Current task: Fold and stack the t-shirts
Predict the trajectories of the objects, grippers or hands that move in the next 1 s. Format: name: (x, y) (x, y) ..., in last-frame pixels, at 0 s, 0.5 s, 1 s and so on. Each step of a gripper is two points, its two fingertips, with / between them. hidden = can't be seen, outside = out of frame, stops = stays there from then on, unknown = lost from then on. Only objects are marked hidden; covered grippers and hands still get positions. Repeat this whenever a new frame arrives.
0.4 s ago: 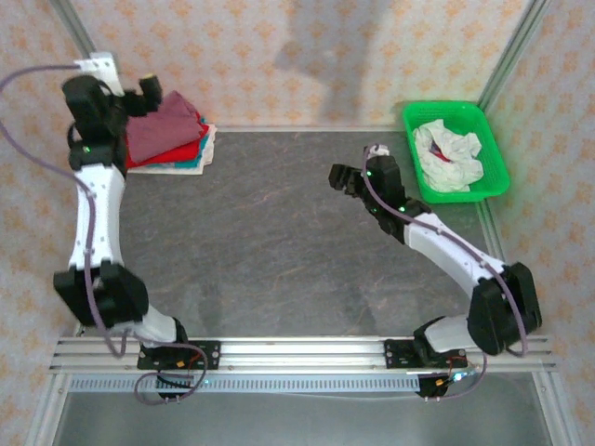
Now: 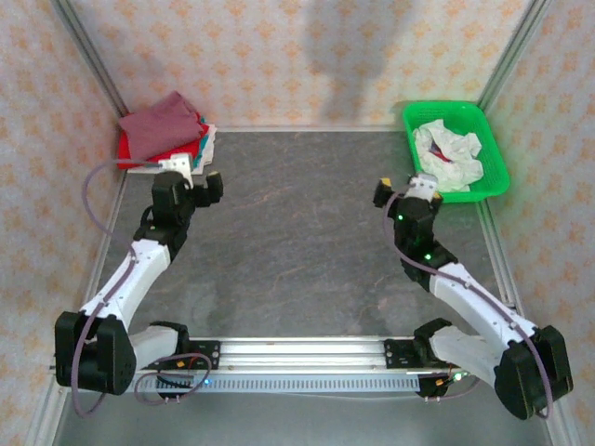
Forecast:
robot's left gripper: (177, 177)/(212, 174) (163, 211)/(197, 205) (177, 214)/(209, 211)
robot's right gripper: (389, 181)/(425, 190) (420, 203)/(453, 217) (407, 211)/(438, 220)

